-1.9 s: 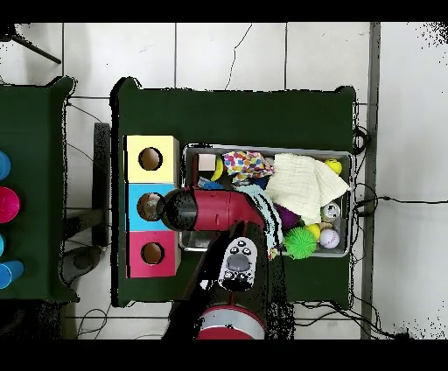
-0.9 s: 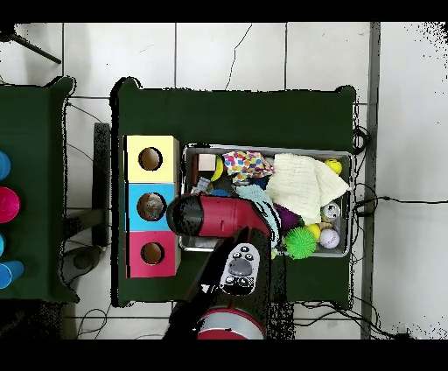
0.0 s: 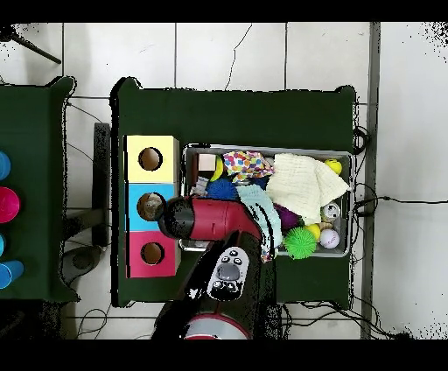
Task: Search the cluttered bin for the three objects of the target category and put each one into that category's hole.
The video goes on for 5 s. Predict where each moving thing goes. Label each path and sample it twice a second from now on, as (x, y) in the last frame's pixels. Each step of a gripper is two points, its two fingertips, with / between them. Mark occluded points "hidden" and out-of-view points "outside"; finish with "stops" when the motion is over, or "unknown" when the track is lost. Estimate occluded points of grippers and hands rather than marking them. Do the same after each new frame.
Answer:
polka-dot cloth: (248, 166) (248, 166) (248, 166) (248, 166) (247, 165) (246, 164) (240, 163) (230, 163) (217, 167) (210, 168) (213, 169)
crushed silver can: (199, 190) (199, 190) hidden (199, 190) (199, 190) (199, 190) (199, 191) (199, 194) (199, 198) stops
gripper: (210, 203)/(221, 211) (216, 195)/(227, 203) (243, 171)/(254, 179) (262, 157)/(274, 164) (259, 160)/(269, 168) (256, 157)/(267, 164) (256, 155)/(265, 164) (247, 155)/(255, 164) (239, 151)/(248, 160) (202, 151)/(211, 161) (182, 163)/(192, 172)

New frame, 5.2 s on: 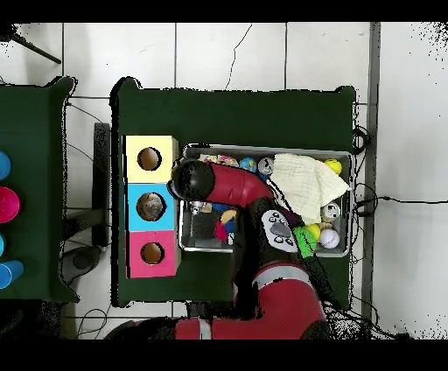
gripper: (185, 167)/(196, 176) (196, 178)/(208, 185) (223, 177)/(235, 184) (255, 168)/(267, 176) (276, 171)/(287, 178) (285, 181)/(297, 187) (306, 182)/(312, 185) (313, 184)/(313, 184) (309, 182)/(309, 182) (289, 182)/(289, 182) (268, 173)/(268, 173)

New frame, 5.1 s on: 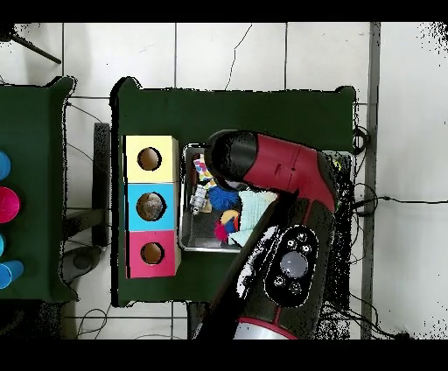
gripper: (263, 173)/(263, 173) (247, 187)/(247, 187) (233, 190)/(242, 201) (242, 181)/(251, 192) (286, 164)/(297, 174) (310, 151)/(322, 161) (303, 146)/(314, 155) (300, 149)/(311, 157) (299, 157)/(311, 164) (301, 158)/(312, 165) (304, 155)/(316, 162)

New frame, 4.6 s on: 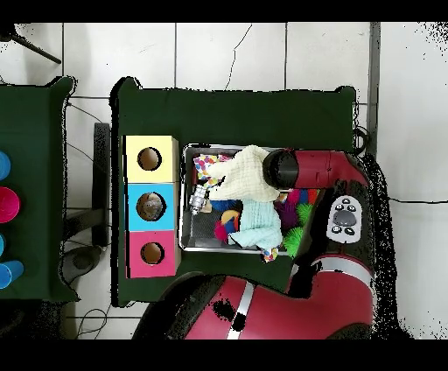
gripper: (302, 157)/(314, 163) (304, 155)/(316, 161) (311, 150)/(323, 157) (318, 155)/(330, 162) (315, 162)/(327, 168) (317, 160)/(329, 167) (326, 158)/(330, 159) (327, 158)/(330, 160) (329, 155)/(329, 155) (319, 144)/(319, 144) (305, 141)/(305, 141)

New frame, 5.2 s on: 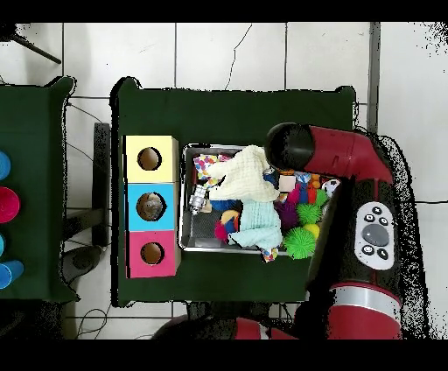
gripper: (303, 141)/(304, 141) (294, 134)/(307, 143) (305, 144)/(317, 152) (312, 146)/(324, 155) (304, 150)/(315, 159) (302, 152)/(313, 161) (304, 154)/(315, 164) (305, 155)/(315, 164) (304, 155)/(315, 164) (300, 154)/(311, 163) (298, 153)/(309, 162)

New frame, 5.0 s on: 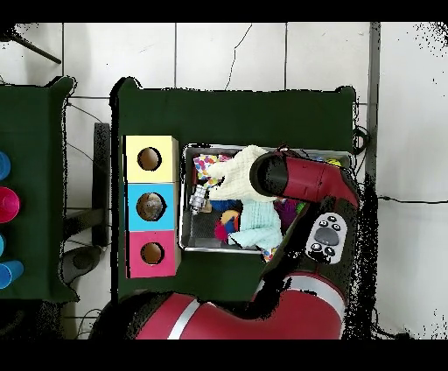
crushed clear plastic bottle with blue label: (317, 167) (316, 167) (314, 166) (314, 166) (316, 166) (317, 166) (316, 165) (308, 158) (293, 136) (261, 116) (254, 108)
gripper: (298, 153)/(308, 162) (305, 159)/(316, 168) (309, 161)/(320, 170) (310, 156)/(320, 165) (315, 155)/(325, 164) (319, 158)/(323, 162) (318, 158)/(323, 162) (308, 152)/(313, 156) (298, 139)/(303, 143) (302, 150)/(302, 150) (287, 163)/(287, 163)

